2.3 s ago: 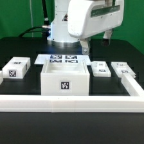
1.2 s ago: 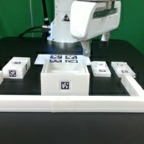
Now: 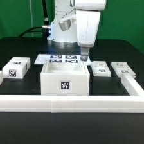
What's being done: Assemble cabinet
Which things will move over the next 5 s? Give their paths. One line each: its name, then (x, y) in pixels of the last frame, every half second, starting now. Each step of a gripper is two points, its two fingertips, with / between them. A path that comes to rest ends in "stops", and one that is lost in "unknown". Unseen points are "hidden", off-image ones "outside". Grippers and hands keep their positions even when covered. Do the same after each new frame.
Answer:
white cabinet body: (65, 78) (65, 78) (65, 78) (65, 78) (65, 78) (64, 77) (62, 77) (67, 79) (79, 83) (103, 86) (110, 86)
gripper: (84, 59)/(83, 51) (81, 61)/(80, 53) (77, 61)/(77, 53) (73, 66)/(74, 57) (73, 72)/(74, 62) (73, 68)/(73, 65) (73, 67)/(73, 66) (75, 68)/(75, 68) (88, 72)/(88, 72) (106, 75)/(106, 75) (114, 75)/(113, 75)

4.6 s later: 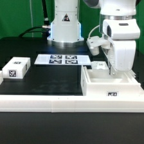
gripper: (111, 75)/(110, 75) (114, 76)/(113, 74) (116, 81)/(110, 71) (117, 78)/(111, 67) (122, 64)/(117, 55) (126, 63)/(121, 55) (129, 59)/(125, 52) (126, 66)/(122, 58) (125, 70)/(121, 61) (122, 67)/(122, 66) (122, 67)/(122, 66)

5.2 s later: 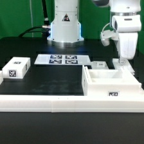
white cabinet door: (124, 67) (117, 59) (112, 56) (111, 59) (111, 62) (111, 61) (111, 61) (111, 61) (112, 62) (113, 64) (114, 67)
gripper: (122, 66)/(122, 65) (113, 51)/(113, 51) (110, 52)/(110, 52) (108, 56)/(108, 55) (109, 59)/(109, 58) (110, 57)/(110, 56) (110, 57)/(110, 56) (110, 57)/(110, 56) (110, 58)/(109, 57) (110, 59)/(110, 59) (112, 62)/(111, 61)

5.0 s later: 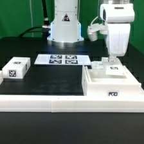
white cabinet door: (114, 67) (114, 68) (117, 74) (118, 76) stops
gripper: (112, 62)/(111, 61) (112, 63)/(112, 63) (115, 70)/(114, 69) (115, 72)/(115, 71) (116, 76)/(114, 68) (117, 74)/(113, 64) (113, 55)/(111, 49) (112, 56)/(110, 50) (106, 59)/(105, 53) (105, 64)/(104, 57) (101, 69)/(100, 61)

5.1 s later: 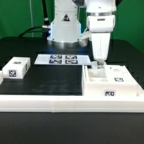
white cabinet door: (101, 69) (100, 70) (100, 71) (100, 69) (98, 59) (96, 58) (93, 59) (93, 59) (94, 60) (94, 61) (93, 62)
gripper: (100, 69)/(100, 61) (100, 67)/(100, 63) (100, 66)/(100, 65) (100, 64)/(100, 64) (98, 54)/(98, 53) (97, 53)/(97, 52) (93, 54)/(93, 53) (94, 53)/(94, 52) (95, 54)/(95, 54) stops

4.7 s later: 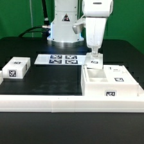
white cabinet door: (94, 61) (93, 62) (93, 63) (94, 64) (95, 67) (95, 70) (98, 76) (98, 77) stops
gripper: (95, 55)/(95, 54) (94, 55)/(94, 55) (93, 57)/(93, 56) (93, 58)/(93, 57) (94, 61)/(93, 60) (93, 63)/(93, 62) (96, 70)/(96, 69) (98, 73)/(94, 66) (98, 72)/(94, 63) (99, 58)/(104, 52) (91, 57)/(111, 53)

